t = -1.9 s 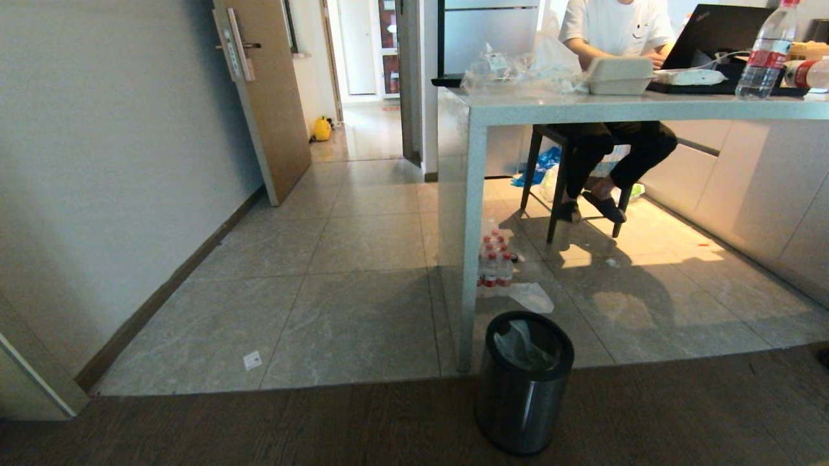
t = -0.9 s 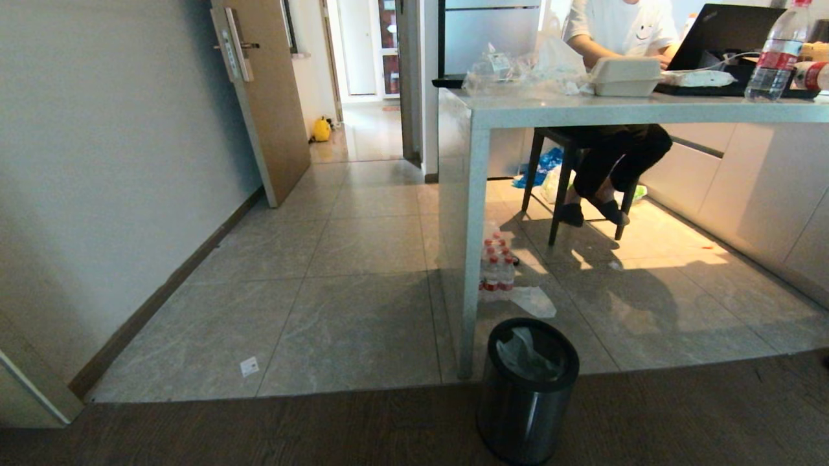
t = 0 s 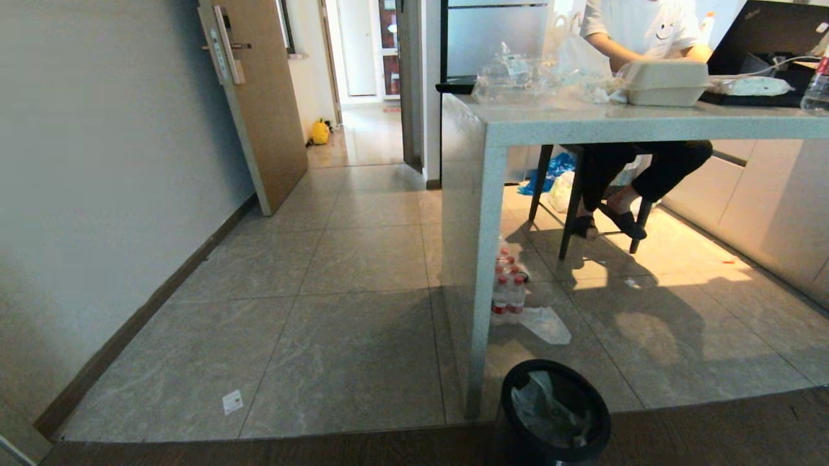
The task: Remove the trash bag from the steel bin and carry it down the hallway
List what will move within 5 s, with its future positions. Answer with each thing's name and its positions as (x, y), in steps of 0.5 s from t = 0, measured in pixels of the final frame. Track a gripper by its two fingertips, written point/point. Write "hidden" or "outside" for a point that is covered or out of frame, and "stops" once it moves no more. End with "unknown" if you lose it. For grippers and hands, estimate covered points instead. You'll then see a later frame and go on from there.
steel bin outer shell with black rim: (549, 430) (558, 431) (594, 430) (613, 429) (615, 419) (618, 408) (624, 397) (631, 385) (641, 374) (646, 370) (646, 370)
white plastic trash bag with green print: (551, 418) (559, 419) (597, 418) (616, 417) (619, 409) (624, 397) (632, 389) (642, 380) (653, 372) (661, 369) (661, 369)

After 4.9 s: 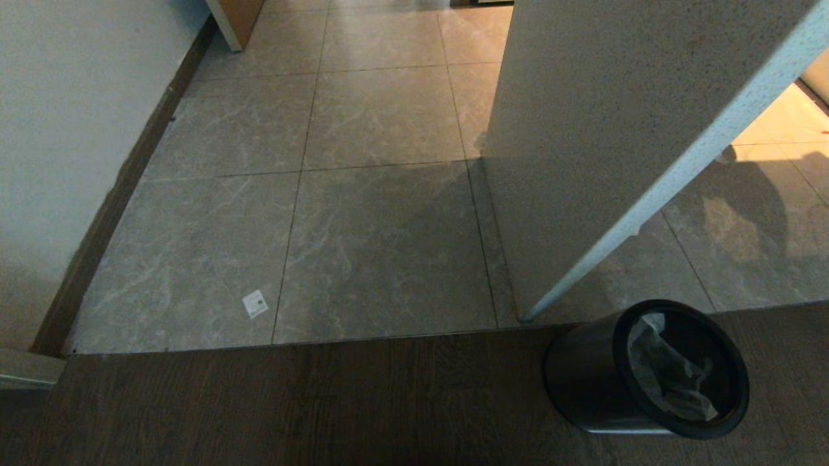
steel bin outer shell with black rim: (646, 370) (646, 370) (646, 370) (646, 370) (646, 368) (645, 364) (665, 355) (689, 343) (727, 327) (761, 310) (782, 308)
white plastic trash bag with green print: (661, 369) (661, 369) (661, 369) (661, 369) (661, 366) (661, 363) (666, 357) (673, 350) hidden hidden hidden
robot's right gripper: outside outside (734, 340)/(779, 342) (685, 326)/(741, 329) (667, 337)/(724, 339) (674, 336)/(702, 336) (697, 333)/(713, 333) (745, 325)/(760, 325) (819, 309)/outside outside outside

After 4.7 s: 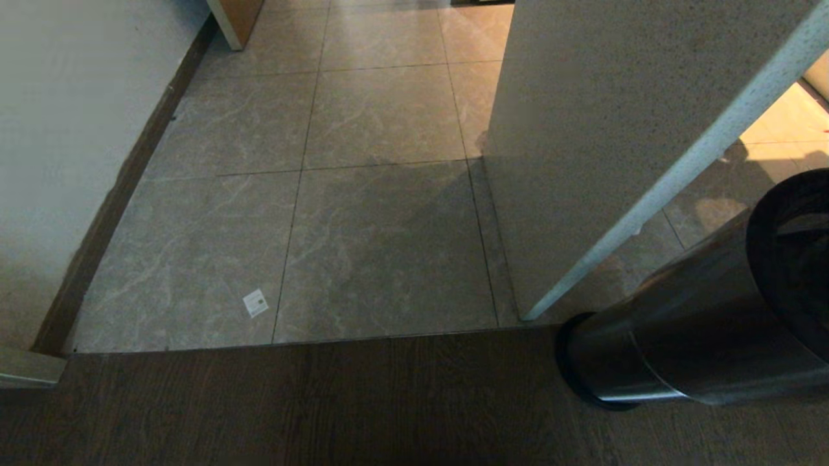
steel bin outer shell with black rim: (771, 303) (792, 313) (813, 322) (820, 336) (811, 336) (799, 352) (788, 362) (783, 359) stops

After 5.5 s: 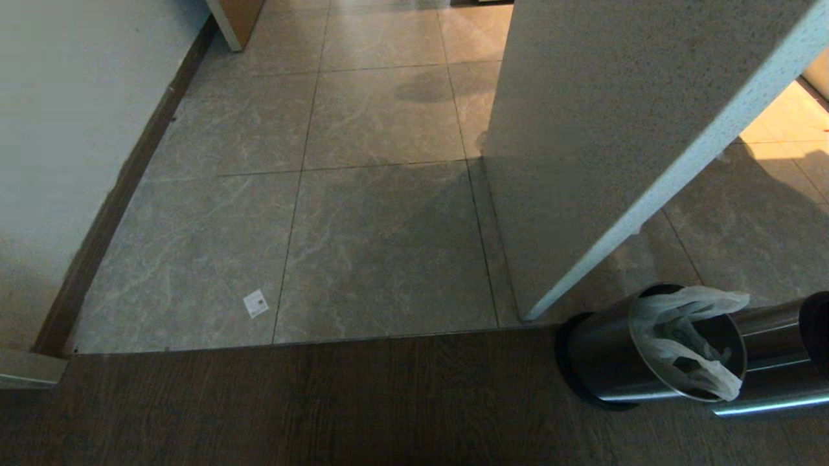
robot's right gripper: outside outside (803, 359)/(804, 358) (786, 444)/(787, 443) (764, 439)/(765, 438) (734, 405)/(734, 404) (707, 358)/(708, 358) (708, 335)/(709, 334) (701, 338)/(721, 322) (704, 338)/(734, 307) (712, 339)/(740, 294)

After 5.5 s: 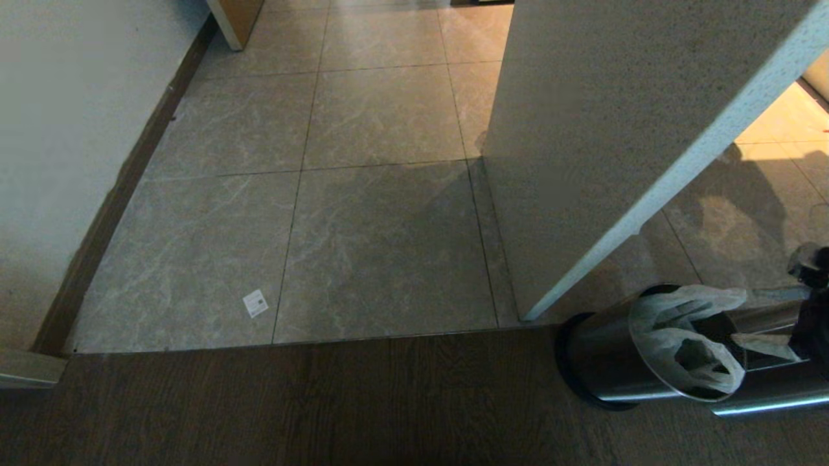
robot's right gripper: (731, 336)/(754, 288) (733, 321)/(756, 275) (714, 330)/(732, 293) (707, 327)/(725, 297) (701, 313)/(716, 278) (691, 323)/(701, 287) (706, 345)/(711, 302) (723, 370)/(718, 322) (733, 382)/(724, 329) (716, 380)/(709, 328) (703, 377)/(695, 327)

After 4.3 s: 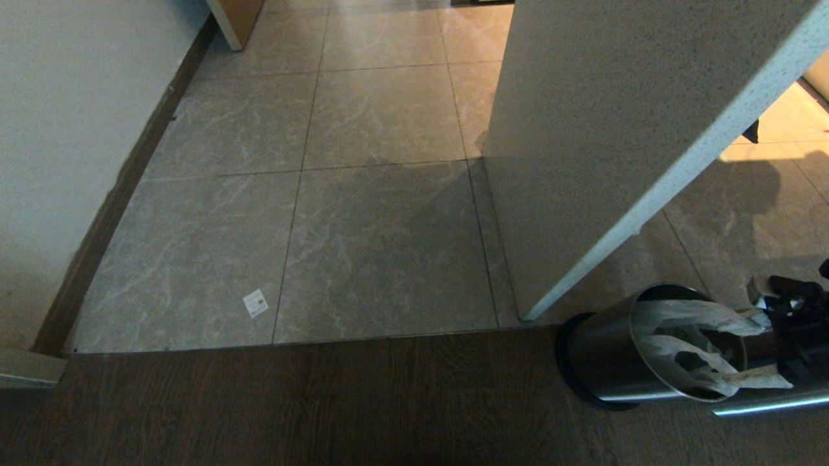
white plastic trash bag with green print: (683, 347) (680, 347) (676, 346) (674, 346) (674, 346) (696, 344) (719, 342) (742, 351) (756, 378) (758, 384) (762, 390)
robot's right gripper: (723, 378)/(716, 326) (709, 382)/(700, 331) (691, 372)/(686, 324) (674, 369)/(672, 326) (672, 346)/(672, 334) (693, 333)/(693, 332) (752, 321)/(753, 321) (810, 336)/(811, 335) outside outside outside

